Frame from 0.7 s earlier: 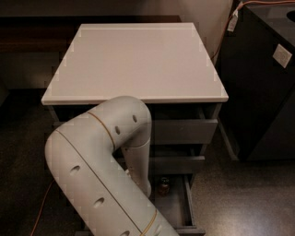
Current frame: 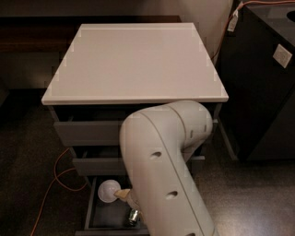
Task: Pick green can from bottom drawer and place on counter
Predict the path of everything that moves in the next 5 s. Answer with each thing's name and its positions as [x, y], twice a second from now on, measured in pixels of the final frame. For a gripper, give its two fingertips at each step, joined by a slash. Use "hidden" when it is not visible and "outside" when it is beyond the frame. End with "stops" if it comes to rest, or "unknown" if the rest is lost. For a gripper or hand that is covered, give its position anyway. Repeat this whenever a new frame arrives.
robot gripper with tan fingers: [115, 194]/[143, 221] [114, 194]/[142, 219] [112, 194]/[141, 216] [112, 198]/[142, 216] [114, 203]/[146, 218] [116, 202]/[148, 219] [119, 203]/[149, 220] [120, 203]/[151, 219] [124, 201]/[152, 220] [124, 201]/[149, 221] [123, 201]/[146, 221]

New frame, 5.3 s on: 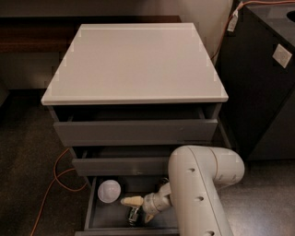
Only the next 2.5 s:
robot gripper with tan fingers: [121, 201]/[146, 222] [121, 202]/[147, 223] [121, 202]/[147, 223] [122, 202]/[148, 223] [122, 202]/[148, 224] [124, 201]/[152, 220]

